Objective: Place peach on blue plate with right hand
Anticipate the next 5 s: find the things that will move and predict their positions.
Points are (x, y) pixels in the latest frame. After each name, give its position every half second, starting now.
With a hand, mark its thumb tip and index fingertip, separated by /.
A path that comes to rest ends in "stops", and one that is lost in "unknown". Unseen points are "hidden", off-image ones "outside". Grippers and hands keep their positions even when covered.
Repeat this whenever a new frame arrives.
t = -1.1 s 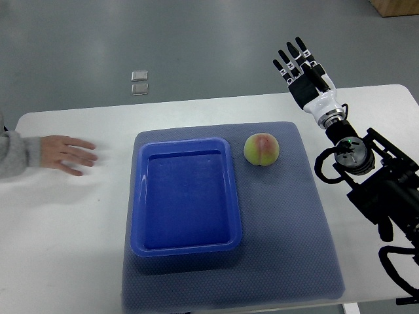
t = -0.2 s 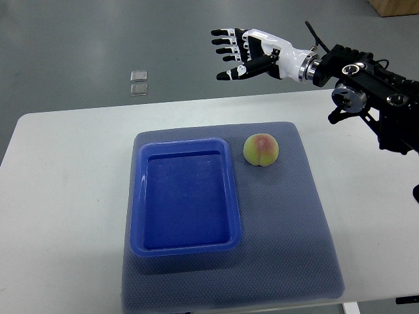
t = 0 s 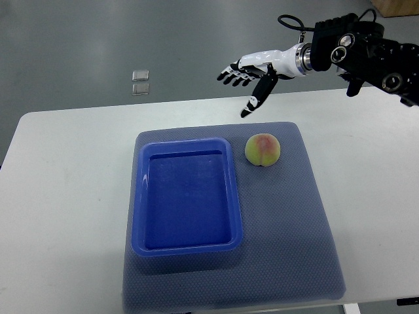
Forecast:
yellow-red peach: (261, 150) (261, 150) (261, 150) (261, 150) (258, 153) (266, 70) (199, 108) (163, 151) (182, 181) (180, 191) (175, 194)
right hand (black and white robot hand): (243, 115)/(219, 78) (268, 127)/(239, 98) (264, 150)/(237, 121) (263, 163)/(240, 134) (256, 166)/(240, 145) (267, 88)/(243, 64) (201, 126)/(176, 104) (164, 169)/(140, 147) (183, 196)/(162, 176) (185, 202)/(160, 177) (174, 156)/(149, 117)

